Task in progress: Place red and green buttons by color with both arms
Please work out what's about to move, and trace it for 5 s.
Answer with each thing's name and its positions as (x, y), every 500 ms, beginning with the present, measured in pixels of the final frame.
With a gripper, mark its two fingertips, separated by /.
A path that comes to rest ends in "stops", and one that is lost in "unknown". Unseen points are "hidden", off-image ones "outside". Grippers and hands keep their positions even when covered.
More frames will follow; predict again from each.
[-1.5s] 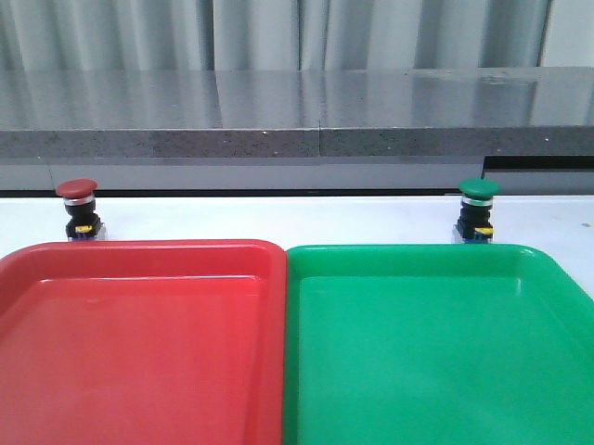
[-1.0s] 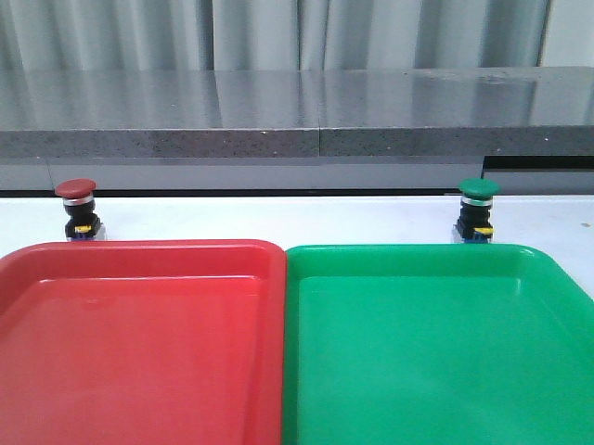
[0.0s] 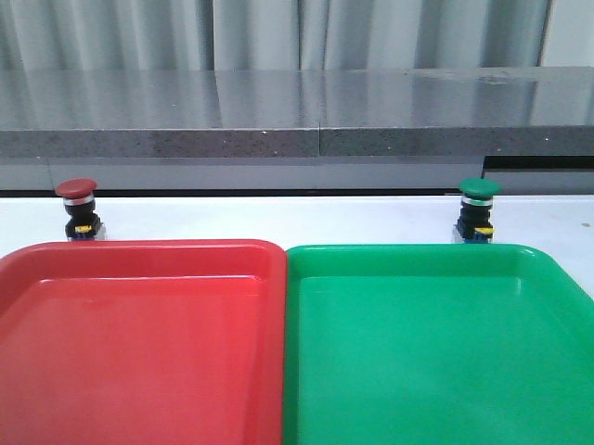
red push button: (82, 212) (82, 212) (82, 212) (82, 212) (82, 212) (82, 206) (85, 175) (100, 157) (122, 205) (115, 246) (115, 270)
left gripper: outside outside outside (7, 110)/(49, 104) (36, 176)/(104, 172) (51, 197)/(112, 194) (62, 162)/(107, 159) (80, 142)/(121, 136) (97, 185)/(146, 181) (86, 226)/(136, 222) (84, 258)/(138, 254)

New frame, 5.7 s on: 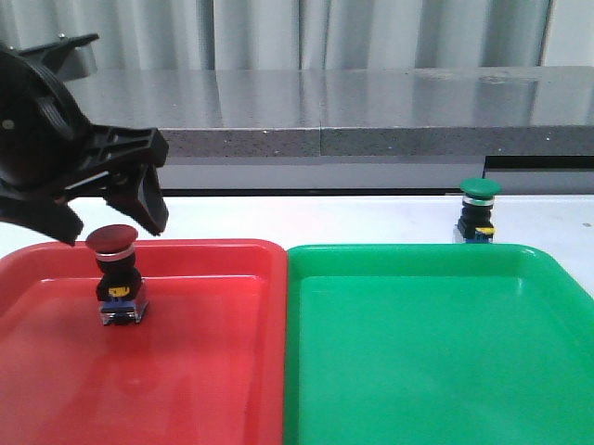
left gripper: (71, 245)/(157, 234) (0, 89)/(65, 79) outside outside outside outside outside outside outside outside outside

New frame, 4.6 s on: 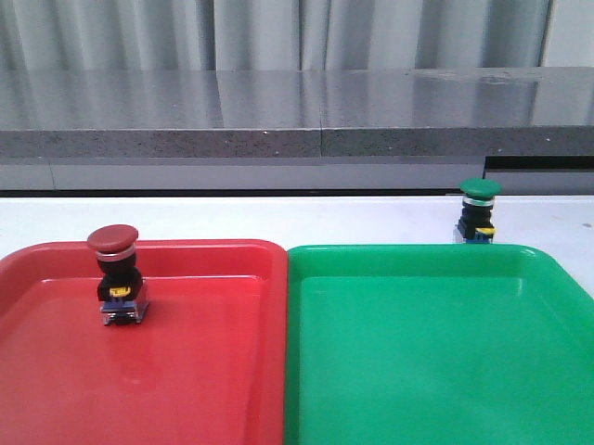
green push button: (476, 213) (476, 213) (476, 213) (476, 213) (476, 213) (476, 213) (476, 213) (476, 213) (480, 203) (490, 150) (447, 193)
right gripper: outside outside outside outside outside (510, 70)/(592, 77) (475, 113)/(552, 119) (451, 174)/(518, 178) (456, 193)/(510, 196) (468, 135)/(509, 138) (421, 178)/(469, 177)

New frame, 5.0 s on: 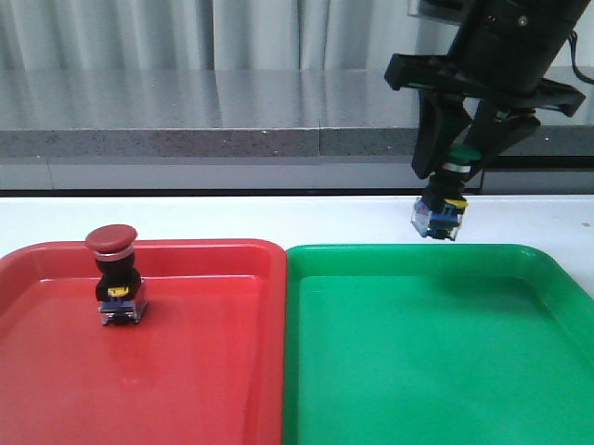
green push button: (447, 193) (449, 238) (449, 258) (444, 260) stops
right gripper: (421, 178)/(469, 177) (423, 223)/(469, 223) (423, 244)/(471, 244) (411, 233)/(479, 235) outside outside outside outside outside outside outside

